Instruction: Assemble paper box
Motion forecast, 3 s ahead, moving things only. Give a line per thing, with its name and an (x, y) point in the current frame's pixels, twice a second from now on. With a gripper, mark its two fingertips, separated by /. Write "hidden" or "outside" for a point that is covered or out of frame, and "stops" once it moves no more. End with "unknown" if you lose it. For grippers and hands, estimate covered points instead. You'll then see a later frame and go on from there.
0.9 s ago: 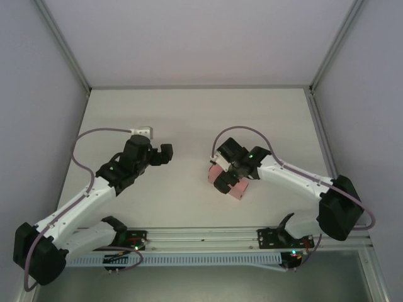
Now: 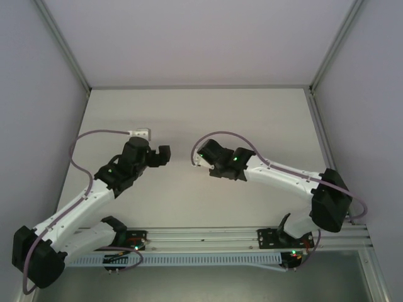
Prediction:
robot's left gripper: (141, 147)/(164, 145) (139, 147)/(162, 145) (139, 147)/(162, 145) (131, 142)/(154, 137) (105, 142)/(127, 135) (107, 148)/(129, 144) (108, 141)/(131, 138)
robot's right gripper: (214, 160)/(216, 151) (208, 163)/(208, 152) (212, 172)/(212, 156) (217, 159)/(229, 137) (273, 139)/(297, 141) (267, 140)/(289, 142) (271, 136)/(292, 138)

